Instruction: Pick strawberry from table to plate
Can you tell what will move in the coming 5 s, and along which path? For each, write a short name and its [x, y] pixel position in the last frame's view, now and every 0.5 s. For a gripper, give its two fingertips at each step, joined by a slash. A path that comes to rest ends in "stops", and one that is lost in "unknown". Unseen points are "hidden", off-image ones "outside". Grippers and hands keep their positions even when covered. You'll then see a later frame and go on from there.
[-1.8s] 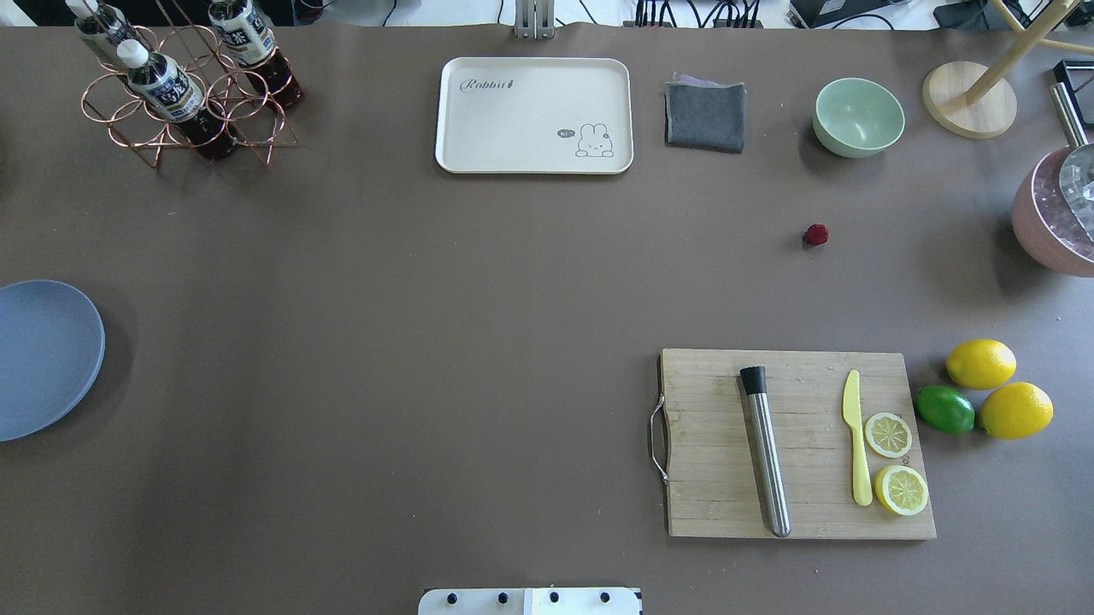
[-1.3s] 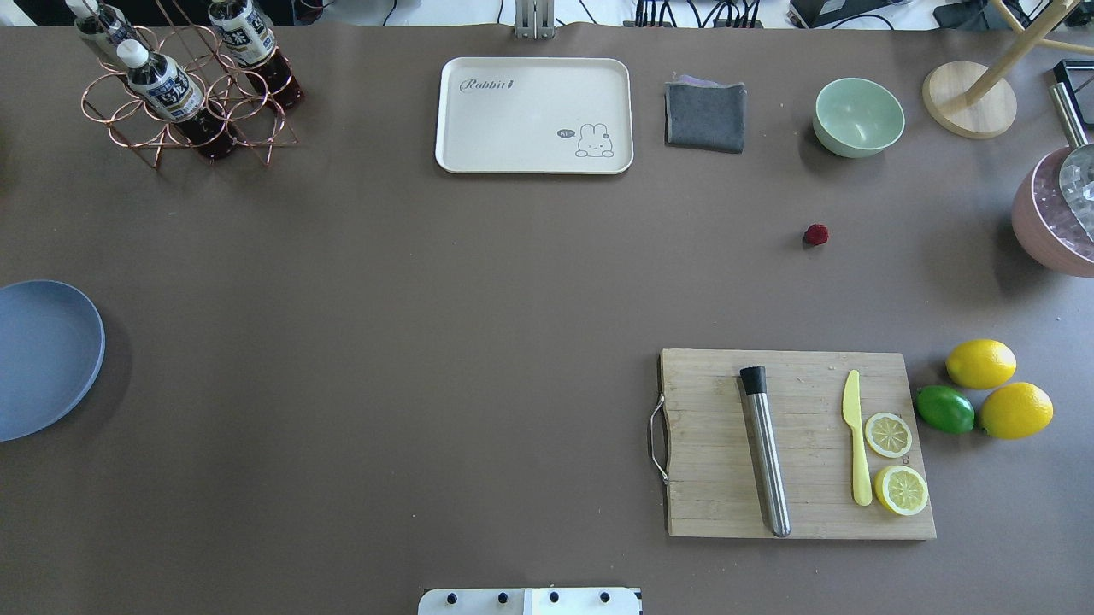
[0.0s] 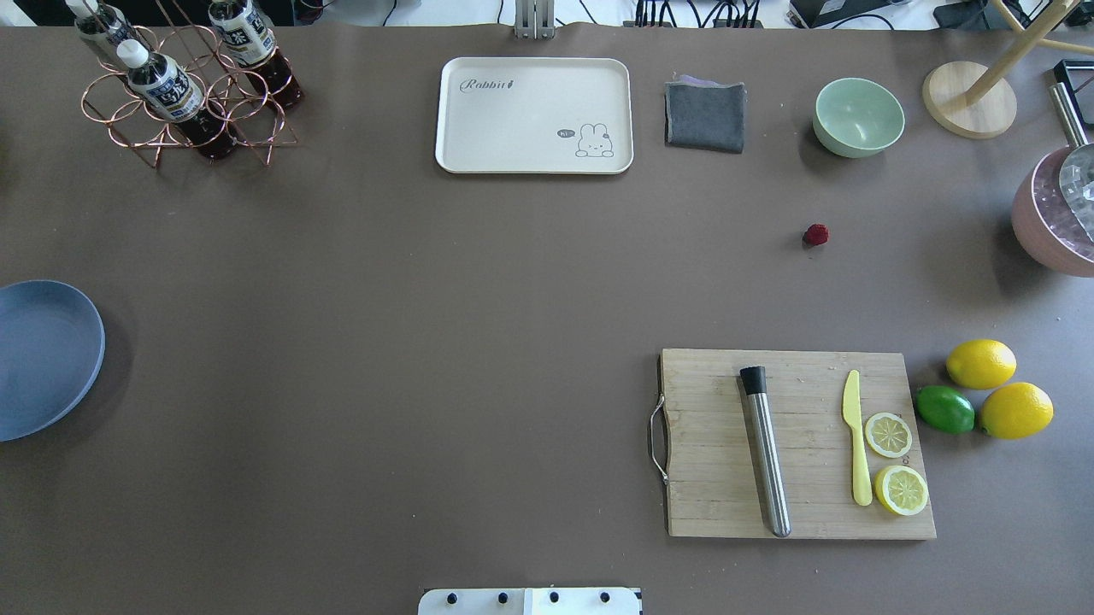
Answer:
blue plate: [17, 362] [17, 362] [17, 362] [26, 357] [46, 319] [75, 229] [225, 213] [383, 247] [450, 291] [512, 336] [547, 359]
robot's left gripper: outside outside outside outside outside outside [140, 235]/[143, 234] [303, 272]/[305, 271] [430, 344]/[433, 343] [470, 382]/[472, 382] [470, 379]/[473, 379]
robot's right gripper: outside outside outside outside outside outside outside [970, 171]/[1035, 171] [905, 181]/[971, 182] [857, 197]/[918, 201] [836, 211]/[895, 215]

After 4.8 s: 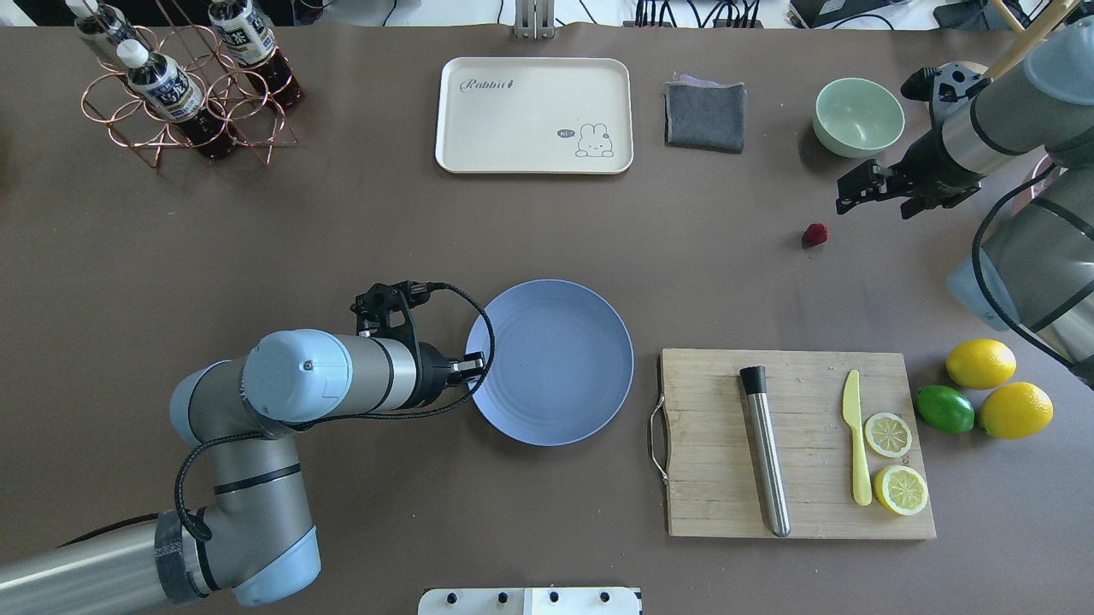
red strawberry: [815, 234] [815, 234] [815, 234] [815, 234] [815, 234] [815, 234] [810, 235] [756, 220] [673, 226] [586, 303] [548, 362]
robot's left gripper: [473, 382]/[475, 382] [453, 358]/[464, 355] [407, 337]/[456, 321] [377, 299]/[432, 284] [356, 275]/[413, 262] [349, 272]/[407, 257] [337, 269]/[395, 255] [304, 240]/[363, 226] [181, 161]/[247, 159] [28, 136]/[101, 148] outside
robot's right gripper: [840, 208]/[900, 211] [832, 213]/[892, 217] [827, 214]/[886, 218] [794, 210]/[852, 211] [792, 224]/[849, 223] [795, 232]/[846, 233] [789, 235]/[818, 237] [766, 198]/[786, 199] [665, 218]/[686, 221] [573, 305]/[595, 307] [531, 367]/[553, 368]

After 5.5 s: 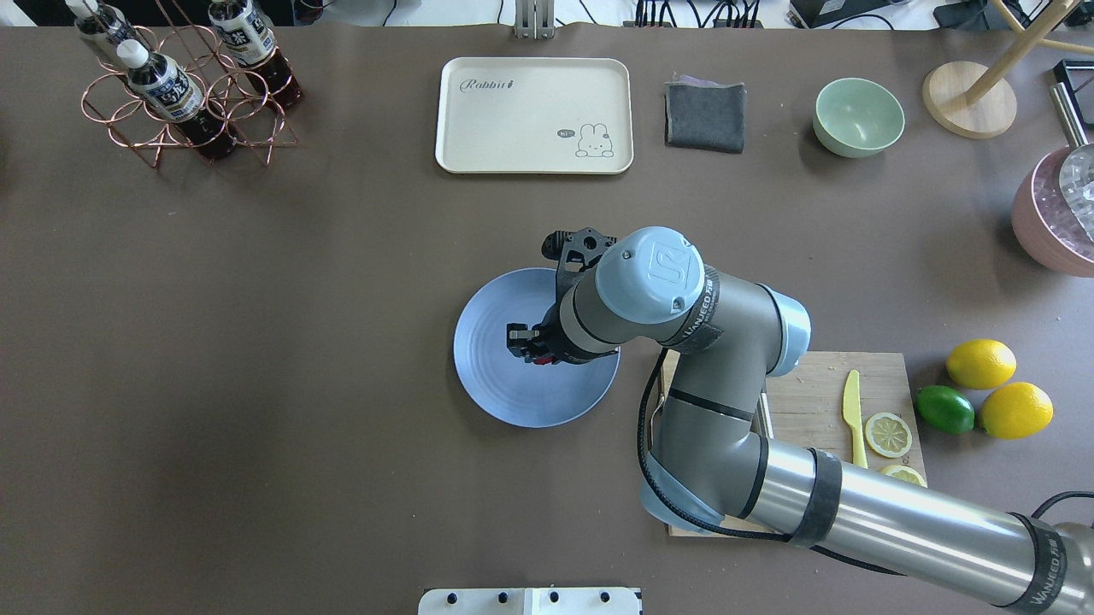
robot's right gripper: [528, 358]/[550, 359] [525, 341]/[546, 342] [527, 344]/[548, 346] [515, 345]/[553, 352] [514, 316]/[574, 331] [584, 235]/[647, 251] [763, 188]/[825, 193] [970, 183]/[1034, 173] outside outside outside

